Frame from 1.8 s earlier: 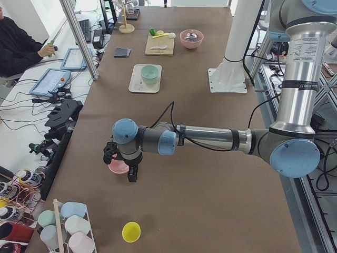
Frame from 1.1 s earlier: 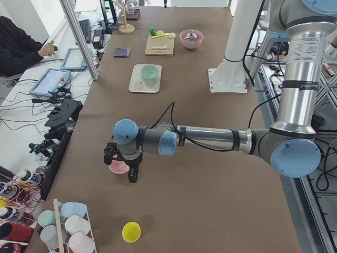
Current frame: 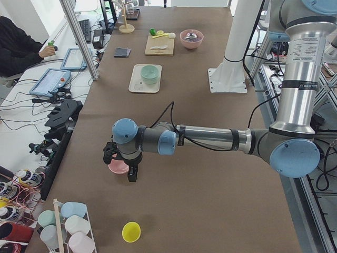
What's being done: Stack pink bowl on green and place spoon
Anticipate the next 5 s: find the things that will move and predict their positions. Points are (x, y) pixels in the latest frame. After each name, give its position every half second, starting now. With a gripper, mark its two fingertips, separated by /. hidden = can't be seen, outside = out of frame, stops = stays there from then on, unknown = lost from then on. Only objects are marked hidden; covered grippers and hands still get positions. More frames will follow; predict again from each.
robot's left gripper: (135, 178)/(137, 160) (135, 178)/(137, 160) (135, 178)/(137, 160) (135, 178)/(137, 160) (134, 175)/(137, 157) (129, 161)/(134, 143) (117, 161)/(122, 144) (110, 174)/(116, 159) (115, 180)/(120, 165) (121, 179)/(125, 166) (126, 177)/(127, 173)

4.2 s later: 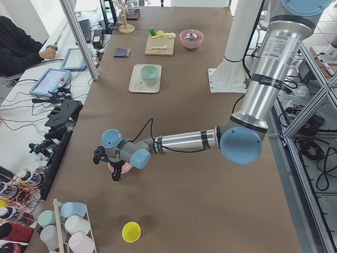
small pink bowl: (121, 162) (122, 159) (123, 155) hidden hidden hidden hidden hidden (130, 69) (130, 70) (131, 66)
white spoon: (159, 47) (159, 47) (159, 47) (159, 47) (159, 47) (159, 47) (159, 47) (159, 47) (159, 47) (159, 47) (155, 39)
robot's left gripper: (118, 179)/(123, 164) (123, 179)/(126, 169) (125, 174)/(125, 172) (116, 152)/(116, 151) (114, 129)/(114, 128) (121, 105)/(120, 104) (132, 83)/(132, 82) (135, 77)/(135, 76) (134, 78)/(134, 77) (134, 78)/(134, 77) (136, 74)/(136, 74)
robot's right gripper: (161, 7)/(161, 4) (161, 7)/(161, 4) (161, 7)/(161, 4) (160, 7)/(160, 4) (153, 18)/(154, 15) (150, 40)/(151, 35) (152, 47)/(153, 42) (153, 49)/(153, 43) (154, 50)/(154, 46) (153, 47)/(153, 46) (149, 40)/(149, 39)

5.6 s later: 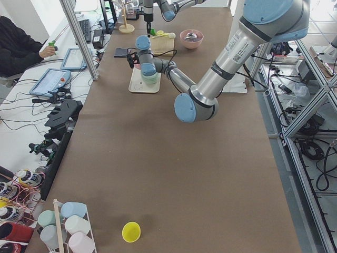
small pink bowl: (143, 63) (146, 63) (149, 63) (149, 65) (149, 67) (150, 70) stops
white spoon: (152, 36) (152, 36) (152, 36) (152, 36) (152, 36) (152, 36) (152, 36) (150, 40) (148, 44) (145, 49) (146, 60)
robot's left gripper: (145, 69)/(145, 69) (150, 74)/(150, 73) (150, 76)/(150, 75) (148, 75)/(148, 74) (150, 75)/(150, 75) (150, 76)/(150, 75) (150, 78)/(150, 73) (145, 81)/(145, 69) (131, 95)/(132, 82) (128, 116)/(129, 102) (129, 122)/(130, 108)
robot's right gripper: (147, 37)/(147, 36) (147, 37)/(147, 36) (147, 37)/(147, 36) (147, 37)/(147, 36) (147, 37)/(147, 36) (147, 37)/(147, 36) (147, 37)/(147, 36) (145, 35)/(146, 35) (141, 38)/(141, 37) (140, 52)/(141, 52) (140, 60)/(140, 59)

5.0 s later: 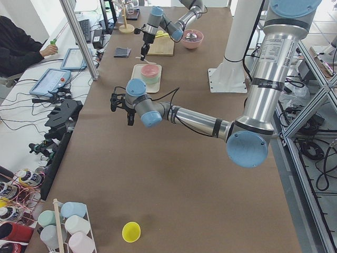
white spoon: (146, 61) (146, 67) (145, 71) stops
robot's left gripper: (129, 122)/(130, 108) (129, 123)/(130, 109) (129, 124)/(129, 109) (126, 124)/(127, 109) (125, 133)/(125, 118) (121, 159)/(123, 142) (123, 174)/(127, 156) (133, 174)/(137, 156) (137, 185)/(141, 166) (138, 181)/(142, 163) (138, 181)/(142, 163)
robot's right gripper: (140, 60)/(140, 59) (138, 61)/(139, 61) (136, 58)/(139, 57) (140, 41)/(142, 37) (146, 25)/(145, 17) (155, 16)/(152, 10) (162, 13)/(160, 9) (164, 12)/(162, 8) (166, 9)/(165, 5) (168, 6)/(167, 3) (168, 6)/(167, 2)

